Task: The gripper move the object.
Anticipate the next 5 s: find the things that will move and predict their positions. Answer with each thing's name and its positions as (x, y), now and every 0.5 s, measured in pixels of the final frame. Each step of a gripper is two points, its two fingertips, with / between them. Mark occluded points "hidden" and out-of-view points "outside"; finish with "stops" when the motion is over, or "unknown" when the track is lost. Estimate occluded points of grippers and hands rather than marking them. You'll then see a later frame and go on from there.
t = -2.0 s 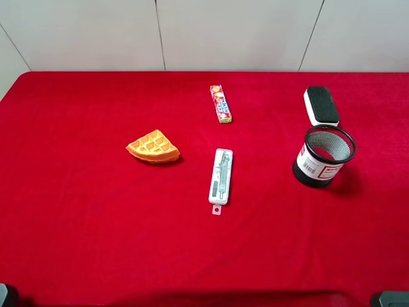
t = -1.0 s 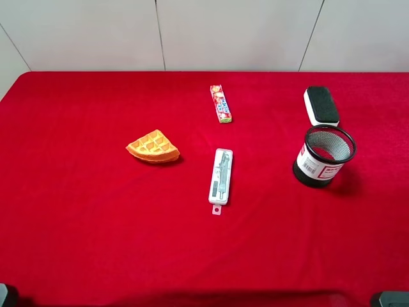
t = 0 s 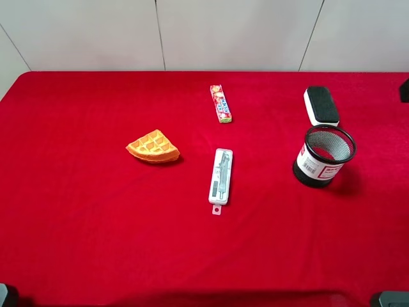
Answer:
black mesh pen holder with white label: (325, 156) (325, 156) (325, 156) (325, 156) (325, 156) (326, 154) (331, 147) (336, 140) (321, 106) (288, 73) (230, 53)
black robot gripper: (401, 100)/(408, 109) (366, 118)/(408, 125) (340, 133)/(391, 138) (324, 149)/(370, 152) (325, 155)/(364, 157) (329, 157)/(360, 159) (339, 152)/(358, 154) (349, 146)/(356, 149) (337, 112)/(342, 116) (305, 79)/(310, 83) (246, 60)/(252, 63)

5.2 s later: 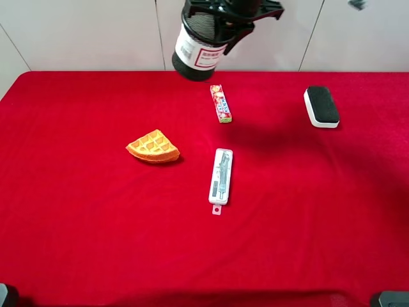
black mesh pen holder with white label: (202, 44) (185, 57) (180, 74) (182, 86) (184, 91) (190, 90) stops
black robot gripper: (218, 51)/(224, 54) (200, 63)/(206, 65) (195, 79)/(200, 81) (197, 90)/(201, 92) (194, 93)/(203, 94) (181, 84)/(208, 83) (178, 65)/(208, 64) (177, 44)/(209, 43) (185, 16)/(221, 15) (235, 19)/(276, 11) (297, 52)/(345, 40)

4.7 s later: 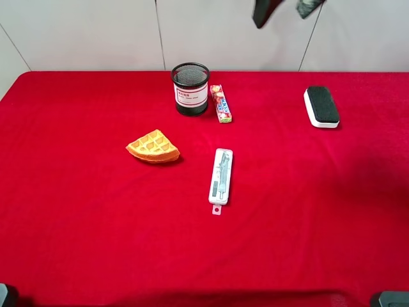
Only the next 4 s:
black robot gripper: (259, 28)/(303, 18) (328, 72)/(378, 57) (391, 119)/(408, 106) outside outside outside outside outside outside

